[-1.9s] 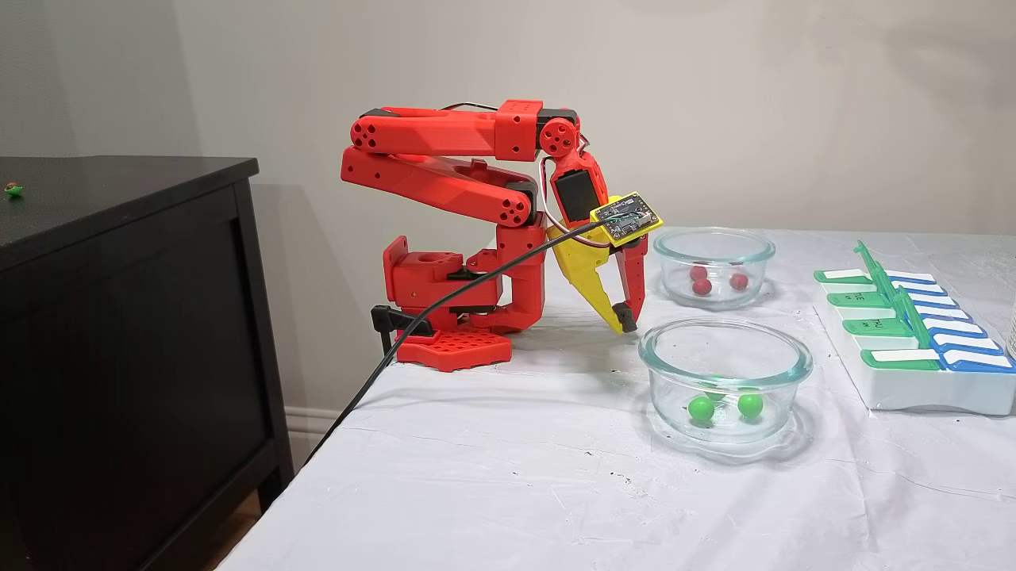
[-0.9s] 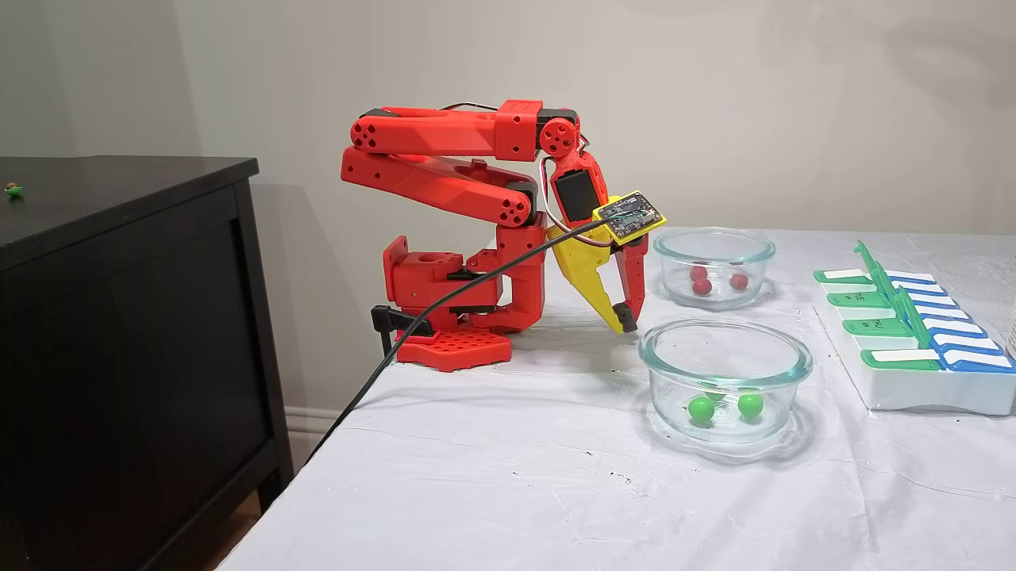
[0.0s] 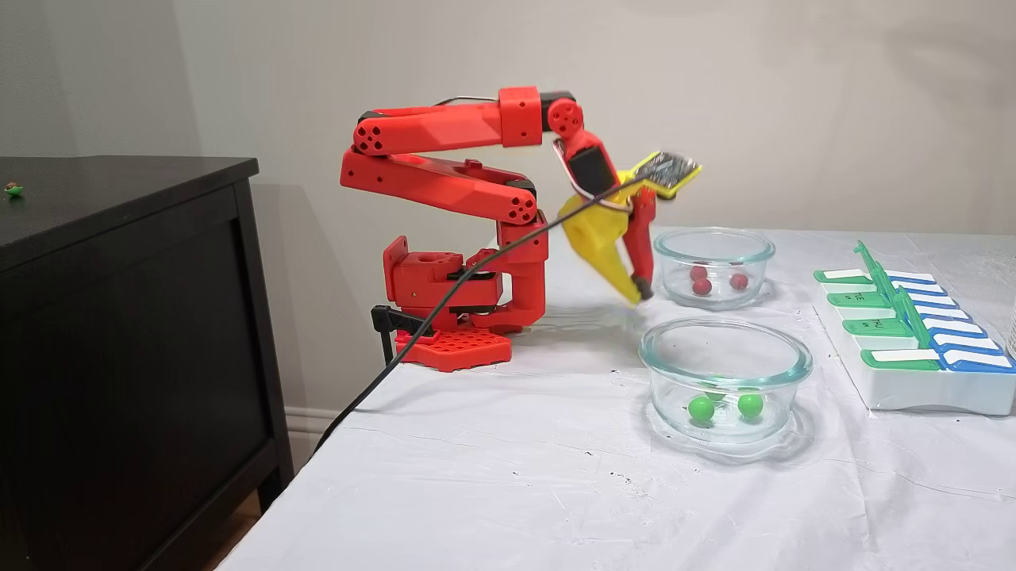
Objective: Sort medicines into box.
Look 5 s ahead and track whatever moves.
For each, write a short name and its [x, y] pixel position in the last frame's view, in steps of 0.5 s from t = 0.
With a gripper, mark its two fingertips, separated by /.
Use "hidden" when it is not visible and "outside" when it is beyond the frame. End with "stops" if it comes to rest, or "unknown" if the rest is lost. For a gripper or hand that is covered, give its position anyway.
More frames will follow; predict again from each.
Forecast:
yellow and red gripper: [638, 303]/[648, 297] [670, 220]/[680, 212] [688, 208]/[696, 201] [698, 210]/[706, 203] [698, 222]/[708, 215] [692, 234]/[707, 223] [686, 249]/[704, 237] [683, 263]/[701, 254] [685, 267]/[705, 256] stops

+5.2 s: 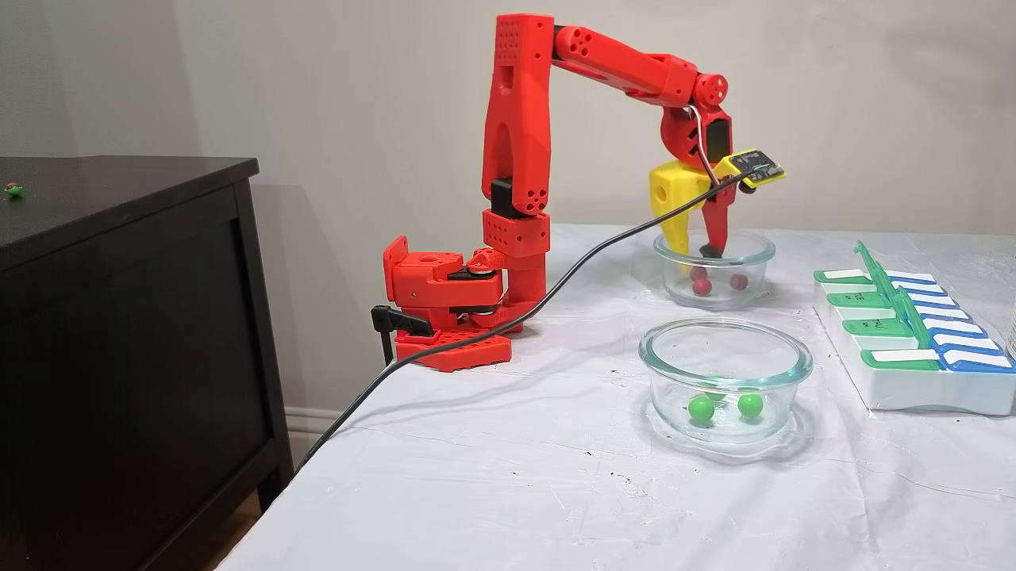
small red ball: [698, 274] [698, 274] [698, 274] [698, 274] [698, 273] [697, 273] [697, 273] [692, 264] [690, 255] [688, 246] [700, 225]
small red ball: [702, 285] [702, 285] [702, 285] [702, 285] [700, 285] [692, 284] [682, 281] stops
yellow and red gripper: [686, 273]/[711, 257] [683, 271]/[711, 257] [683, 274]/[711, 260] [686, 279]/[705, 271] [686, 277]/[704, 272] [686, 276]/[703, 271] [686, 276]/[703, 271] [682, 268]/[699, 261] [680, 259]/[697, 252] [678, 250]/[696, 244] [690, 230]/[708, 223]

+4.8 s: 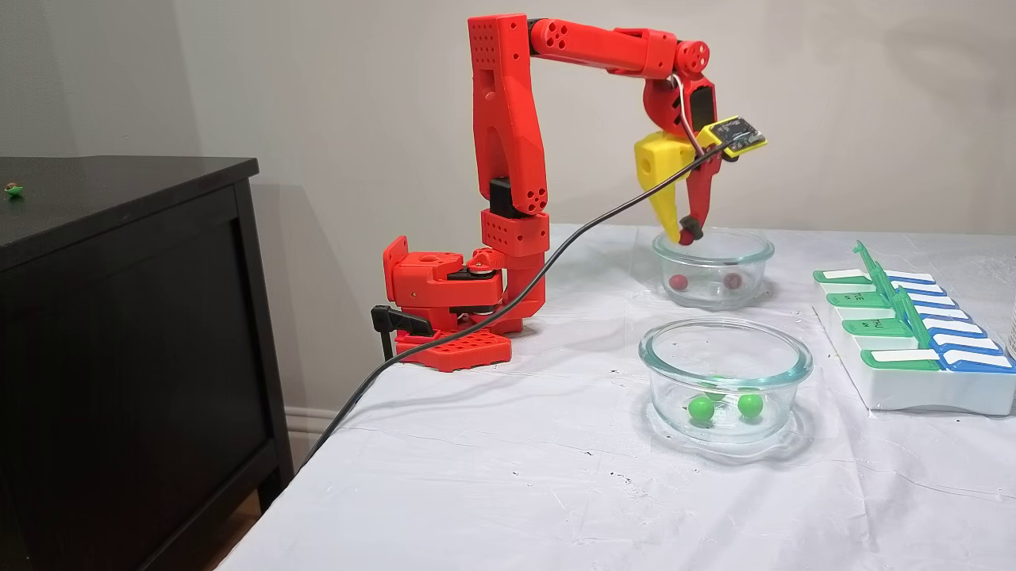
small red ball: [686, 238] [721, 205] [748, 214] [774, 223] [795, 235] [808, 253] [818, 266] hidden hidden hidden hidden
yellow and red gripper: [676, 243]/[694, 236] [711, 211]/[729, 203] [738, 219]/[756, 212] [765, 228]/[784, 220] [786, 240]/[805, 232] [797, 257]/[816, 249] [809, 272]/[829, 263] [820, 275]/[845, 262] [831, 278]/[860, 262] [794, 266]/[810, 259] [740, 235]/[751, 231]

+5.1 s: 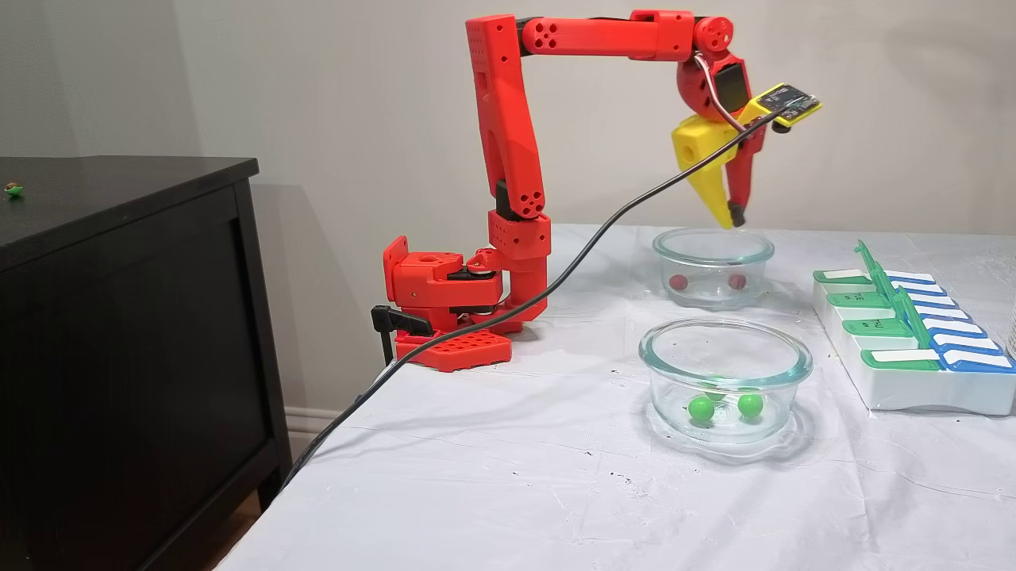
yellow and red gripper: [729, 228]/[740, 224] [687, 243]/[698, 239] [678, 255]/[698, 251] [675, 265]/[698, 259] [672, 273]/[697, 267] [671, 281]/[698, 278] [671, 282]/[695, 280] [670, 286]/[691, 285] [675, 286]/[694, 286] [683, 285]/[702, 283] [680, 276]/[698, 276]

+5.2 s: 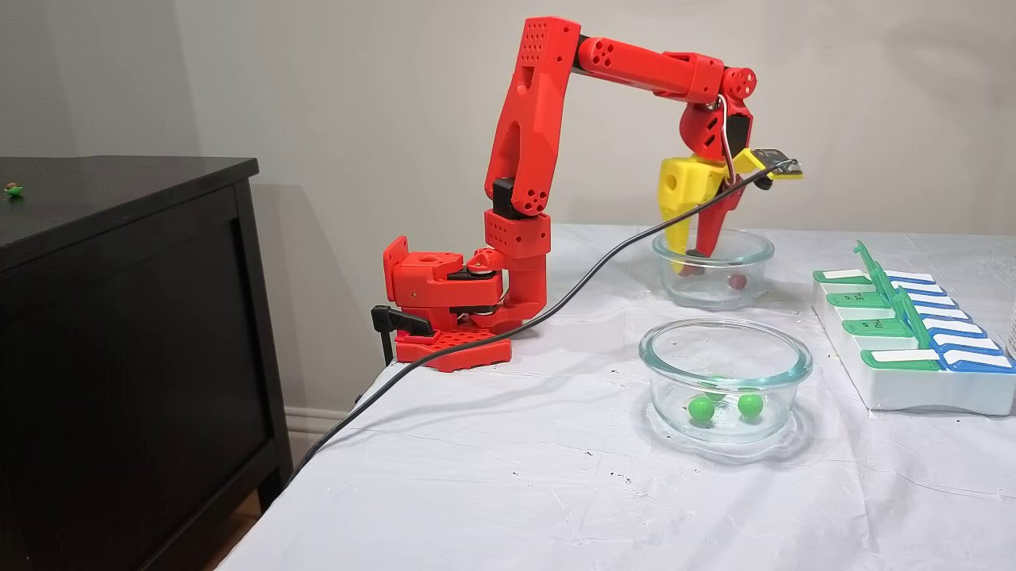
small red ball: [684, 270] [690, 269] [696, 268] [702, 266] [698, 277] [701, 287] [697, 287] [697, 287] [695, 284] [693, 276] [695, 256]
yellow and red gripper: [676, 271]/[694, 271] [682, 270]/[699, 269] [687, 269]/[704, 266] [692, 268]/[710, 263] [686, 281]/[705, 276] [690, 292]/[710, 289] [686, 293]/[707, 290] [687, 293]/[706, 288] [685, 291]/[703, 284] [683, 282]/[701, 275] [686, 261]/[704, 255]

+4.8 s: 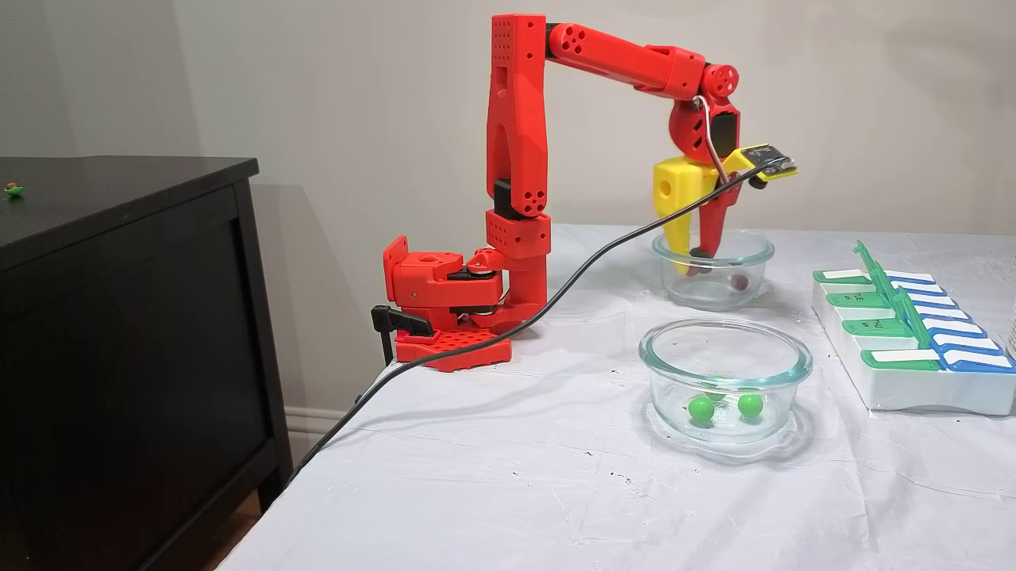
small red ball: [692, 270] [700, 235] [769, 223] [805, 237] [815, 258] [828, 276] [839, 294] [850, 312] hidden hidden hidden
yellow and red gripper: [683, 274]/[700, 268] [692, 241]/[709, 235] [760, 231]/[780, 223] [795, 245]/[816, 237] [804, 266]/[826, 258] [815, 282]/[838, 274] [818, 286]/[848, 278] [820, 291]/[857, 282] [792, 263]/[825, 253] [756, 227]/[783, 216] [727, 198]/[749, 187]

